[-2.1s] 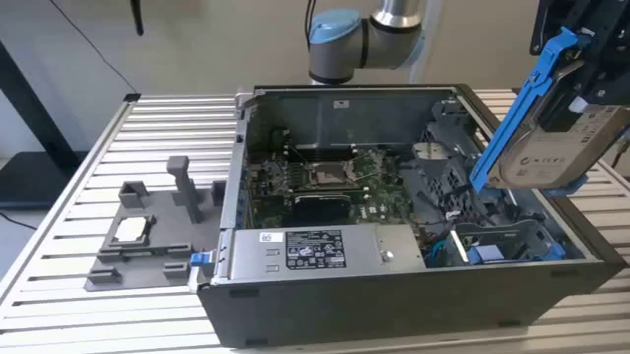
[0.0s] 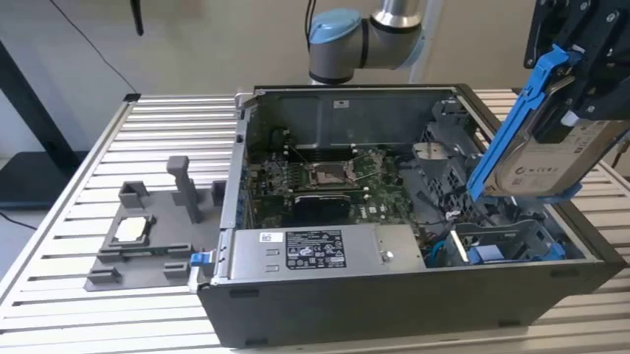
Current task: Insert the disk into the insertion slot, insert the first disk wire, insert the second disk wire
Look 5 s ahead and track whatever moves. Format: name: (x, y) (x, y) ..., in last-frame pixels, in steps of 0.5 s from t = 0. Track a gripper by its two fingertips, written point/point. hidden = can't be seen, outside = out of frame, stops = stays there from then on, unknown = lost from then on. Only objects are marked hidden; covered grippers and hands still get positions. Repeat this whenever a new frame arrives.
hard disk in blue caddy: (559, 133) (553, 143) (553, 147) (548, 155) (543, 162) (541, 165) (539, 169) (536, 173) (534, 178) (531, 184) (529, 188)
gripper: (532, 125)/(547, 140) (529, 133)/(543, 148) (529, 138)/(543, 153) (525, 145)/(539, 160) (521, 151)/(535, 166) (520, 152)/(534, 167) (517, 157)/(530, 172) (514, 163)/(527, 179) (511, 169)/(523, 184) (509, 172)/(522, 187) (509, 175)/(521, 190)

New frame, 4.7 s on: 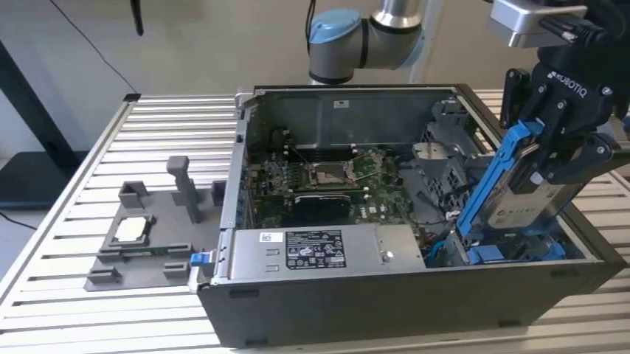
hard disk in blue caddy: (530, 186) (528, 189) (527, 193) (525, 196) (523, 202) (521, 204) (520, 206) (519, 208) (515, 215) (512, 221) (508, 228)
gripper: (509, 173)/(521, 188) (508, 176)/(520, 191) (507, 179)/(519, 194) (504, 183)/(516, 198) (501, 187)/(512, 202) (498, 189)/(509, 205) stops

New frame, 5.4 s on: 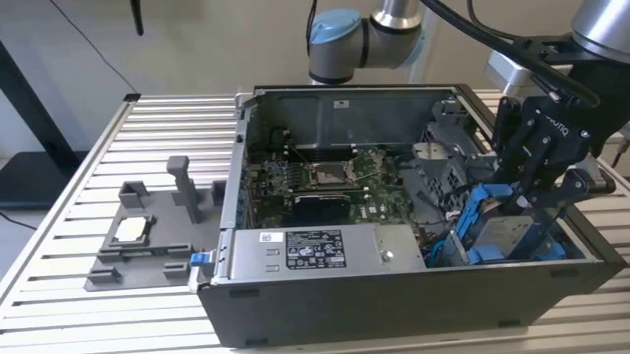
hard disk in blue caddy: (505, 233) (505, 233) (497, 247) (486, 265) stops
gripper: (495, 188)/(508, 208) (497, 184)/(511, 204) (498, 182)/(512, 202) (502, 176)/(516, 196) (503, 173)/(518, 193) (503, 170)/(517, 190) (509, 167)/(524, 186) (508, 160)/(522, 178) stops

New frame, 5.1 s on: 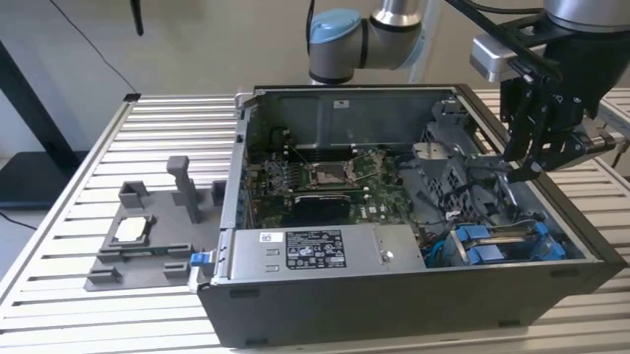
gripper: (511, 158)/(525, 176) (511, 160)/(526, 177) (511, 163)/(526, 181) (510, 164)/(524, 182) (510, 165)/(524, 181) (514, 169)/(520, 177) (514, 170)/(519, 176) (514, 171)/(519, 177) (515, 173)/(520, 179) (516, 176)/(520, 182) (515, 180)/(520, 186)

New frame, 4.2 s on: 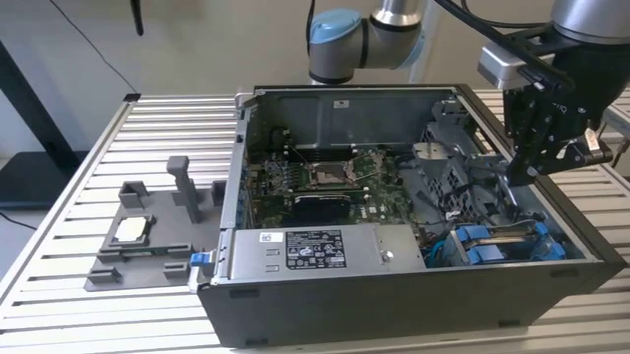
gripper: (516, 174)/(520, 180) (515, 178)/(520, 183) (514, 181)/(519, 187) (514, 185)/(519, 191) (514, 189)/(519, 195) (516, 193)/(520, 199) (517, 197)/(521, 203) (517, 201)/(522, 207) (519, 205)/(523, 211) (519, 208)/(524, 214) (518, 210)/(523, 216)

